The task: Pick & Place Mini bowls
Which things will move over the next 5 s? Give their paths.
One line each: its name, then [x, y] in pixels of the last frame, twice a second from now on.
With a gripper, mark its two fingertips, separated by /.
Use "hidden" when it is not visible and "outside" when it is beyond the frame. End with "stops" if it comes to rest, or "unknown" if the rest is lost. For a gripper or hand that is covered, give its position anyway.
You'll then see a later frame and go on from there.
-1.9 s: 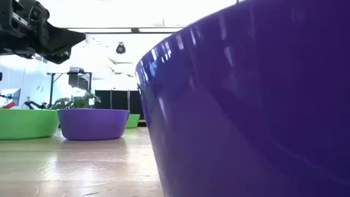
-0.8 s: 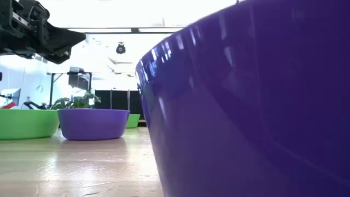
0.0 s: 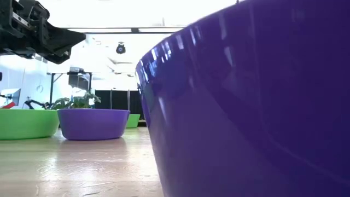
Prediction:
robot's right gripper: [264, 69]/[264, 69] [264, 69]/[264, 69] [269, 64]/[269, 64] [268, 56]/[268, 56] [268, 56]/[268, 56] [265, 50]/[265, 50] [267, 60]/[267, 61] [289, 70]/[289, 70] [303, 77]/[303, 77] [309, 84]/[309, 85] [322, 101]/[327, 103]

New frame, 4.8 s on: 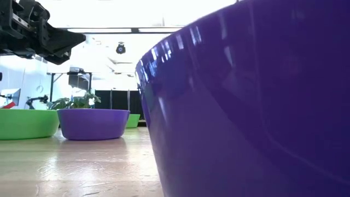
robot's right gripper: [316, 90]/[318, 92] [321, 112]/[327, 114] [323, 127]/[328, 129] [318, 131]/[319, 132] [286, 74]/[287, 74] [272, 36]/[272, 37] [277, 49]/[277, 49] [278, 62]/[278, 62] [276, 76]/[276, 76] [276, 77]/[276, 77] [280, 82]/[280, 82]

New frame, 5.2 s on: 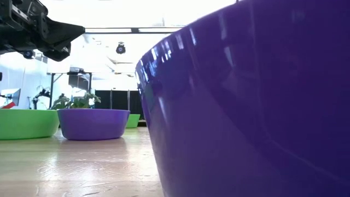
robot's left gripper: [84, 35]/[84, 35] [84, 35]/[84, 35] [84, 35]/[84, 35] [90, 22]/[90, 22] [112, 31]/[112, 31] [123, 38]/[123, 38] [140, 62]/[140, 62] [149, 92]/[149, 92] [157, 107]/[157, 107] [176, 109]/[176, 109] [179, 85]/[179, 85]
robot's right gripper: [280, 82]/[280, 82] [278, 82]/[279, 81] [273, 72]/[274, 72] [261, 45]/[262, 46] [248, 40]/[248, 41] [239, 60]/[239, 60] [238, 69]/[238, 69] [241, 74]/[241, 74] stops

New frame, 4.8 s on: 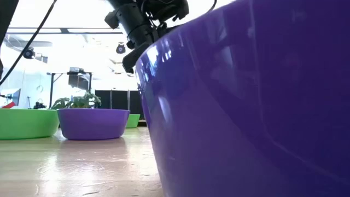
robot's left gripper: [182, 100]/[182, 100] [169, 58]/[169, 58] [159, 50]/[159, 50] stops
robot's right gripper: [241, 74]/[241, 74] [241, 86]/[239, 88] [232, 117]/[230, 117] [231, 124]/[231, 124] [231, 129]/[231, 129] [232, 75]/[232, 75] [238, 53]/[238, 53] [247, 66]/[247, 66] [250, 76]/[250, 76] [251, 77]/[252, 76] [235, 70]/[237, 70]

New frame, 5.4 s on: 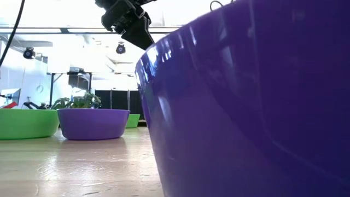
robot's left gripper: [158, 52]/[158, 52] [158, 52]/[158, 52] [158, 52]/[158, 52] [158, 52]/[158, 52] [157, 55]/[157, 55] [143, 71]/[143, 71] [134, 84]/[136, 84] [132, 97]/[134, 97] [135, 108]/[137, 109] [133, 112]/[136, 113] [133, 115]/[134, 115]
robot's right gripper: [225, 76]/[227, 76] [230, 75]/[231, 76] [226, 74]/[227, 74] [231, 80]/[232, 80] [226, 65]/[227, 65] [227, 39]/[227, 40] [227, 29]/[227, 31] stops

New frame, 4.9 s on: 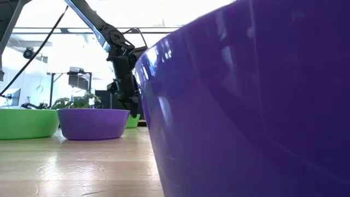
small green bowl: [127, 121] [126, 117] [133, 94] hidden [166, 49] [168, 45] [169, 43] stops
robot's left gripper: [133, 115]/[135, 116] [134, 110]/[134, 110] [147, 77]/[147, 77] [162, 52]/[162, 52] [167, 42]/[167, 42] [166, 41]/[166, 41] [166, 40]/[166, 40] [166, 37]/[166, 37] [167, 35]/[167, 35] stops
robot's right gripper: [227, 30]/[227, 32] [227, 30]/[227, 32] [227, 30]/[227, 32] [225, 32]/[225, 33] [206, 33]/[205, 34] [188, 30]/[189, 31] [182, 41]/[183, 41] [183, 43]/[184, 43] stops

